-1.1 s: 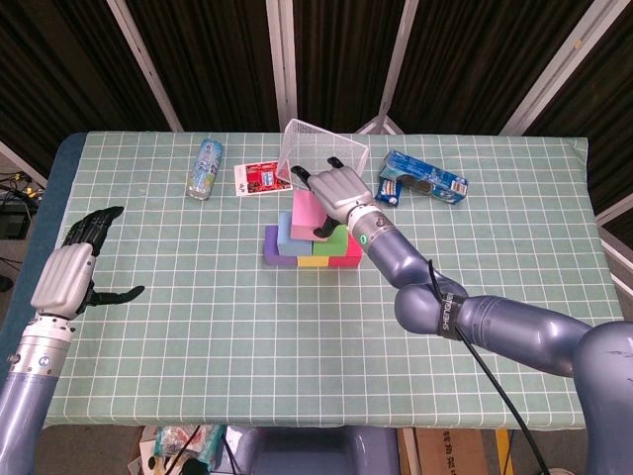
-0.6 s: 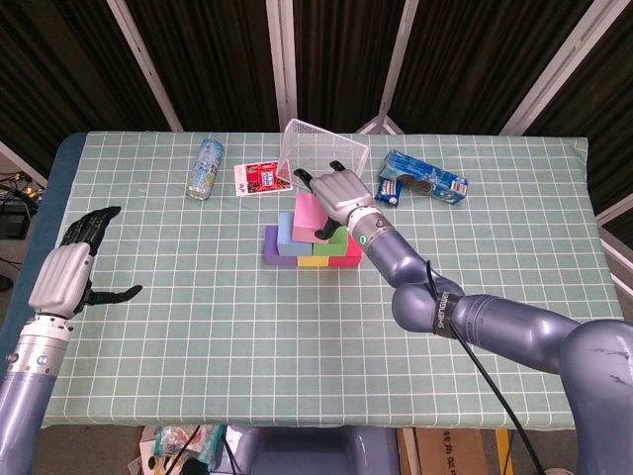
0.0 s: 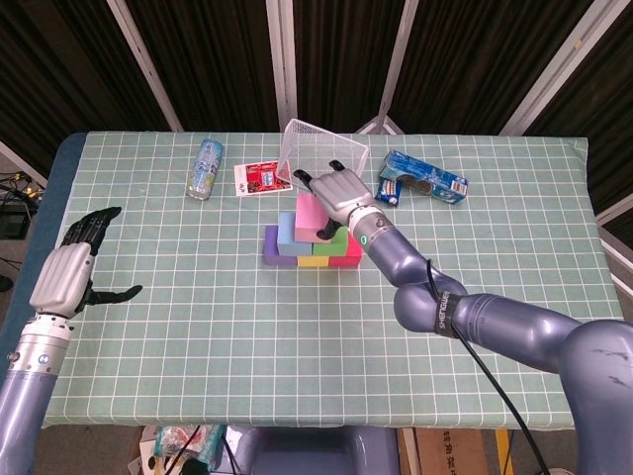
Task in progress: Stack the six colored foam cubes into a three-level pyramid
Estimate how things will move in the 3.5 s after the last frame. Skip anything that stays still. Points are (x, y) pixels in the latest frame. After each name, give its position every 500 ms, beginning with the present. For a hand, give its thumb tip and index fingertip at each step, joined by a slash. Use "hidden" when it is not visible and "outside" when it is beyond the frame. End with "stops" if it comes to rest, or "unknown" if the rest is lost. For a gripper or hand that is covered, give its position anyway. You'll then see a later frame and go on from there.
left robot hand: (141, 288)/(121, 209) (141, 288)/(121, 209) (141, 288)/(120, 209) (140, 287)/(119, 209) (140, 287)/(119, 209) (139, 287)/(118, 208) (136, 285)/(113, 206) (126, 290)/(102, 211)
right robot hand: (318, 235)/(295, 173) (321, 235)/(295, 174) (322, 235)/(297, 175) (323, 236)/(297, 176) (323, 236)/(298, 177) (327, 240)/(300, 181) (337, 241)/(310, 180) (417, 243)/(409, 173)

